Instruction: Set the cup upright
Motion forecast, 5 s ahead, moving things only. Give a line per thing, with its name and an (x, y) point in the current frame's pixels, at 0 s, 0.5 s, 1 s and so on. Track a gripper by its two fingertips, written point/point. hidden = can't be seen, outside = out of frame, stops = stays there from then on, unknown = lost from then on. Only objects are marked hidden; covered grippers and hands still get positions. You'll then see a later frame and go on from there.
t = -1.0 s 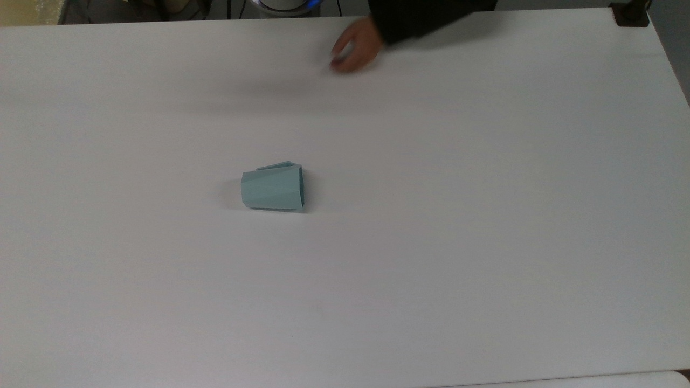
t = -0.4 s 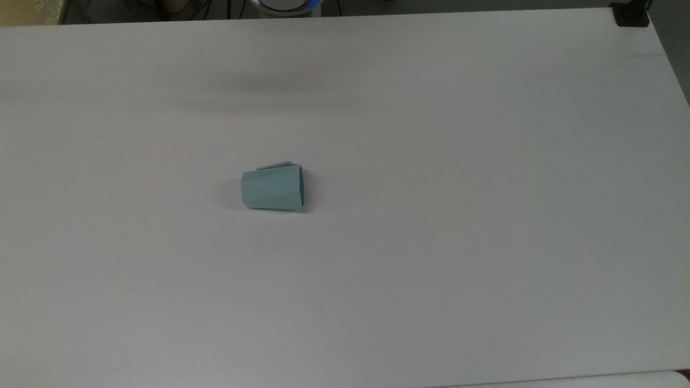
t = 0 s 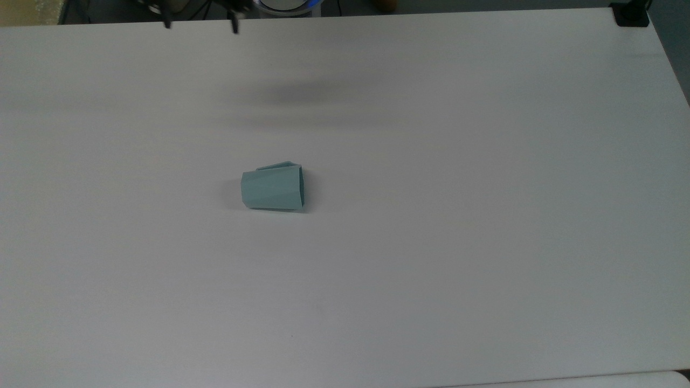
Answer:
teal hexagonal cup: (274, 189) (274, 189) (274, 189) (274, 189) (274, 189) (272, 190) (277, 189) (305, 161) (322, 135) (323, 144) (320, 146)
robot gripper: (168, 27)/(236, 32) (253, 98)/(314, 115) (292, 139)/(339, 160) (287, 162)/(325, 182) (269, 170)/(305, 189) (267, 178)/(279, 185) (269, 179)/(277, 184) (286, 149)/(295, 155) (300, 126)/(309, 130) (299, 139)/(308, 142) (292, 141)/(306, 144)

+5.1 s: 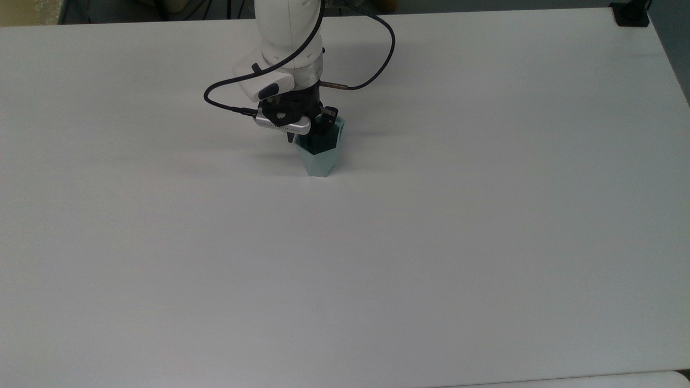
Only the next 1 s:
robot gripper: (290, 141)/(305, 144) (275, 134)/(322, 143) (244, 110)/(300, 120)

